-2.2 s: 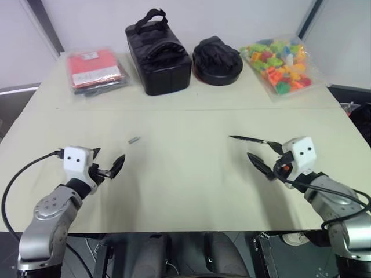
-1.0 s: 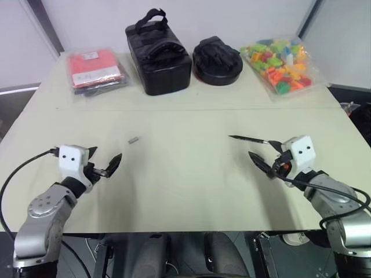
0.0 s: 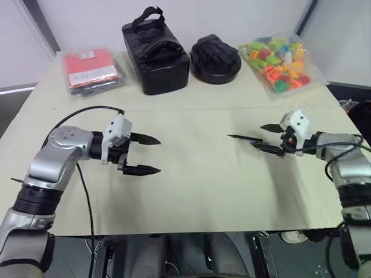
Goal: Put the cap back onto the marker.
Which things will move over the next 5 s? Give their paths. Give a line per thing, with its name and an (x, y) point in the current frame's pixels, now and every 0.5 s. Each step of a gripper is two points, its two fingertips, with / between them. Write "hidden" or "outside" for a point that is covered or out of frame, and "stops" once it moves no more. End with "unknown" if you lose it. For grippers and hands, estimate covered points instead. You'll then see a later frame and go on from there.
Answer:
black marker: (250, 140) (250, 140) (249, 140) (238, 139) (221, 138) (215, 138) (217, 140) (219, 140) (220, 138) (234, 136) (236, 138)
small gray marker cap: hidden (132, 140) (132, 140) (132, 140) (132, 140) (133, 140) (133, 140) (135, 139) (138, 139) (148, 131) (173, 131)
left gripper: (161, 143)/(161, 170) (158, 148)/(161, 175) (156, 147)/(160, 174) (139, 139)/(146, 163) (110, 126)/(122, 148) (110, 129)/(123, 148) (120, 131)/(133, 147) (130, 132)/(141, 145) (138, 136)/(143, 142) (150, 128)/(152, 132) (174, 129)/(175, 134)
right gripper: (260, 127)/(250, 143) (247, 127)/(240, 143) (240, 133)/(237, 142) (228, 135)/(227, 139) (210, 134)/(209, 139) (205, 134)/(203, 138) (208, 134)/(206, 139) (210, 134)/(208, 138) (212, 132)/(210, 137) (226, 131)/(225, 136) (226, 135)/(225, 139)

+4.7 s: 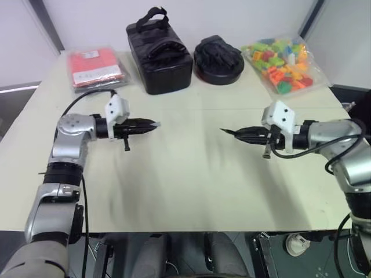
black marker: (243, 136) (231, 140) (227, 139) (227, 138) (227, 137) (225, 137) (224, 138) (224, 141) (225, 144) stops
small gray marker cap: (154, 125) (185, 136) (193, 133) (195, 133) (196, 133) (199, 134) (200, 135) (202, 137) (203, 140) stops
left gripper: (156, 122)/(158, 126) (187, 134)/(187, 138) (194, 131)/(194, 136) (196, 130)/(196, 136) (197, 130)/(197, 136) (200, 131)/(200, 137) (202, 132)/(201, 138) (203, 135)/(202, 140) (204, 138)/(203, 144) (206, 139)/(205, 145) (207, 139)/(206, 144)
right gripper: (235, 131)/(234, 136) (220, 137)/(220, 141) (217, 135)/(217, 140) (218, 134)/(217, 139) (217, 133)/(217, 139) (216, 134)/(215, 139) (215, 134)/(214, 140) (215, 137)/(215, 142) (216, 140)/(215, 145) stops

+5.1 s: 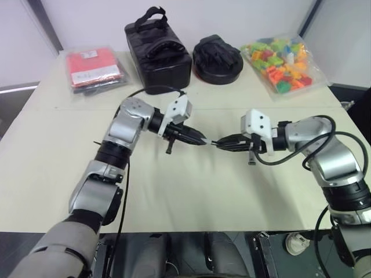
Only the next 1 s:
black marker: (225, 144) (244, 142) (267, 140)
small gray marker cap: (206, 141) (227, 136) (253, 129)
left gripper: (207, 138)/(206, 144) (191, 126)/(194, 136) (170, 110)/(180, 125)
right gripper: (216, 141)/(216, 147) (236, 138)/(235, 143) (261, 136)/(260, 139)

